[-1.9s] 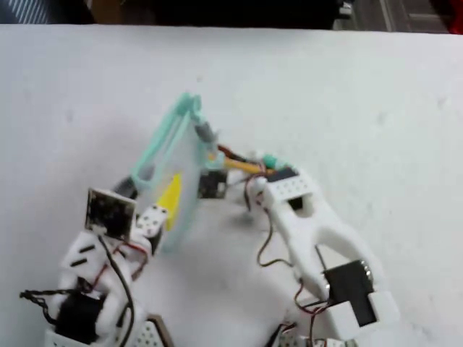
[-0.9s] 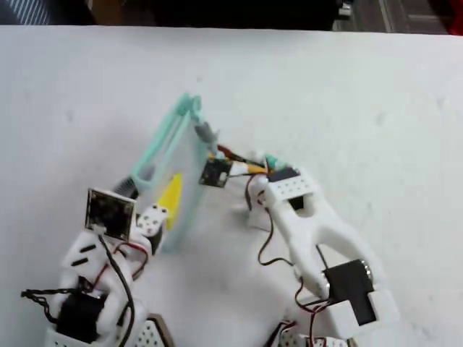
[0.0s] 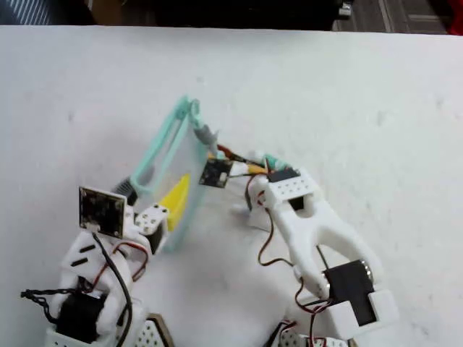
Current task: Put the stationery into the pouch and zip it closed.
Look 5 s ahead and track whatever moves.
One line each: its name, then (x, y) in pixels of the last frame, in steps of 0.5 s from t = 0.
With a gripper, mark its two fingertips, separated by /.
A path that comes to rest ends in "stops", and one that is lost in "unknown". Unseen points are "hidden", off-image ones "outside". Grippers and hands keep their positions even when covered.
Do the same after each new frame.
teal mesh zipper pouch: (173, 173) (173, 173) (173, 173) (173, 173) (176, 173) (180, 174) (184, 175) stops
pale lavender pen: (272, 225) (276, 228) hidden (304, 184) (299, 170) (274, 139) (225, 98) (186, 94) (171, 100) (171, 116) hidden
left gripper: (150, 166)/(155, 169) (150, 166)/(155, 169) (150, 166)/(155, 169) (150, 166)/(155, 169) (154, 166)/(159, 170) (160, 167)/(165, 171) (165, 169)/(170, 172) stops
right gripper: (249, 219)/(252, 212) (255, 218)/(260, 211) (273, 212)/(281, 206) (284, 179)/(296, 175) (283, 148)/(298, 142) (258, 115)/(275, 108) (208, 78)/(230, 72) (166, 79)/(186, 71) (152, 85)/(171, 76) (152, 105)/(171, 94) (159, 111)/(185, 87)

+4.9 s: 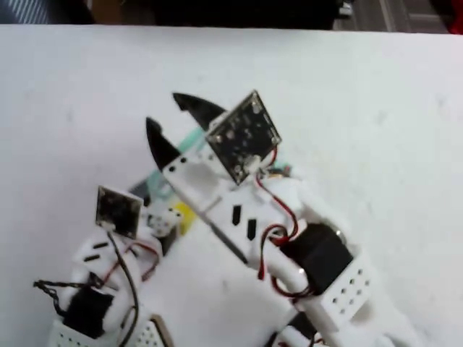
teal mesh zipper pouch: (185, 178) (179, 174) (167, 170) (118, 164) (98, 162) (98, 162) (107, 162) (137, 163) (172, 169) (193, 179) (204, 187)
pale lavender pen: hidden (190, 185) (178, 183) (142, 182) (127, 181) (127, 181) (135, 182) (160, 184) (186, 187) (201, 193) hidden
red and black pen: hidden hidden (248, 161) hidden hidden hidden hidden hidden hidden (301, 135) (284, 136)
white and blue eraser: hidden hidden (271, 184) (271, 184) (271, 184) (271, 184) (269, 192) (265, 201) stops
left gripper: (166, 170)/(171, 173) (163, 171)/(167, 174) (148, 165)/(152, 168) (90, 167)/(95, 168) (67, 168)/(72, 168) (67, 168)/(72, 168) (74, 167)/(79, 167) (106, 165)/(111, 167) (146, 169)/(151, 172) (169, 176)/(173, 180) (180, 182)/(184, 186)
right gripper: (148, 118)/(174, 94) (203, 83)/(231, 61) (271, 95)/(298, 90) (232, 125)/(255, 112) (217, 144)/(235, 129) (217, 156)/(232, 141) (224, 152)/(230, 143) (236, 133)/(244, 126) (256, 106)/(268, 100) (275, 88)/(296, 84) (260, 91)/(283, 86)

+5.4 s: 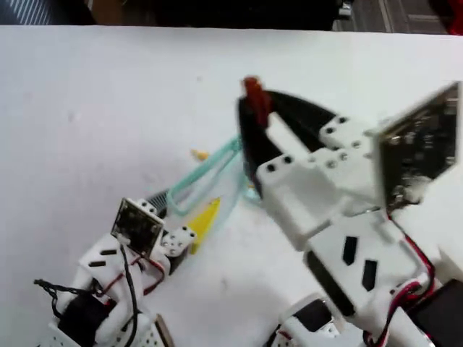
teal mesh zipper pouch: (211, 192) (212, 193) (212, 195) (213, 195) (213, 196) (213, 197) (208, 195) (202, 192) (202, 192) (198, 191) (176, 184)
red and black pen: (268, 137) (238, 125) (208, 112) (189, 106) (189, 111) (188, 115) (194, 134) (198, 166) (194, 182) (196, 190) (182, 190)
left gripper: (187, 186)/(190, 190) (187, 186)/(191, 190) (187, 186)/(191, 191) (188, 187)/(191, 191) (188, 187)/(192, 191) (189, 187)/(192, 191) (185, 185)/(188, 190) (179, 182)/(182, 187) (179, 182)/(182, 187) (174, 182)/(178, 186) (150, 176)/(155, 179)
right gripper: (241, 98)/(265, 91) (211, 89)/(234, 81) (181, 79)/(203, 72) (163, 75)/(184, 67) (163, 79)/(183, 72) (162, 83)/(183, 76) (170, 104)/(191, 96) (176, 141)/(195, 132) (167, 159)/(185, 142) (168, 161)/(192, 134) (194, 138)/(221, 116)

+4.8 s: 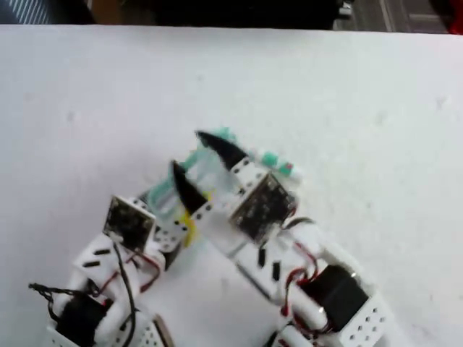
teal mesh zipper pouch: (193, 189) (150, 176) (114, 176) (112, 176) (123, 176) (161, 170) (187, 179) (188, 179) (192, 181) stops
pale lavender pen: hidden (163, 195) (131, 198) (130, 198) (140, 198) (169, 189) hidden hidden hidden hidden hidden
red and black pen: (195, 192) (162, 187) (125, 188) (122, 187) (135, 187) (173, 183) (200, 191) (201, 191) (204, 194) stops
yellow pen: hidden (235, 174) (235, 174) (235, 174) (236, 176) (244, 178) (245, 178) (245, 178) (250, 170) (271, 130) (318, 132)
left gripper: (168, 181)/(172, 185) (124, 168)/(130, 170) (87, 169)/(92, 170) (82, 169)/(88, 170) (93, 169)/(98, 170) (129, 166)/(134, 169) (164, 171)/(168, 175) (165, 171)/(169, 175) (169, 172)/(173, 176) stops
right gripper: (172, 160)/(197, 132) (227, 104)/(257, 91) (206, 137)/(228, 120) (205, 167)/(221, 151) (211, 166)/(218, 155) (221, 163)/(228, 156) (224, 163)/(231, 155) (224, 163)/(231, 155) (230, 155)/(237, 148) (259, 118)/(268, 112) (302, 119)/(317, 114)

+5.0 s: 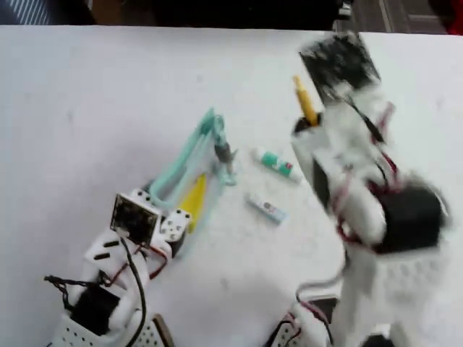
yellow pen: (318, 132) (328, 177) (323, 180) (334, 171) (344, 171) (354, 176) (343, 158) (296, 120) (237, 119) (189, 140) (189, 161)
right gripper: (302, 119)/(317, 114) (315, 158)/(331, 154) (314, 166)/(332, 162) (322, 164)/(346, 162) (342, 164)/(360, 159) (364, 168)/(372, 159) (364, 145)/(367, 137) (318, 99)/(324, 98) (248, 93)/(259, 99) (187, 121)/(203, 121) (173, 142)/(191, 129)

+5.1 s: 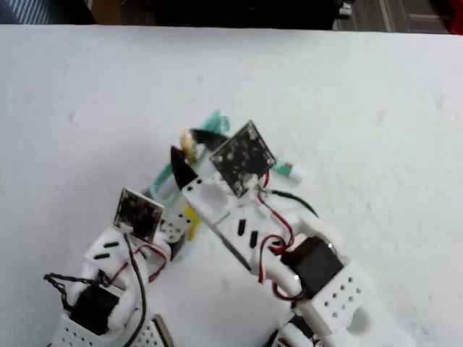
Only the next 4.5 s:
right gripper: (173, 146)/(191, 130) (222, 144)/(240, 134) (270, 142)/(290, 137) (295, 146)/(316, 144) (288, 157)/(309, 152) (281, 163)/(300, 154) (272, 169)/(288, 155) (270, 169)/(287, 154) (268, 170)/(283, 154) (267, 169)/(280, 155)

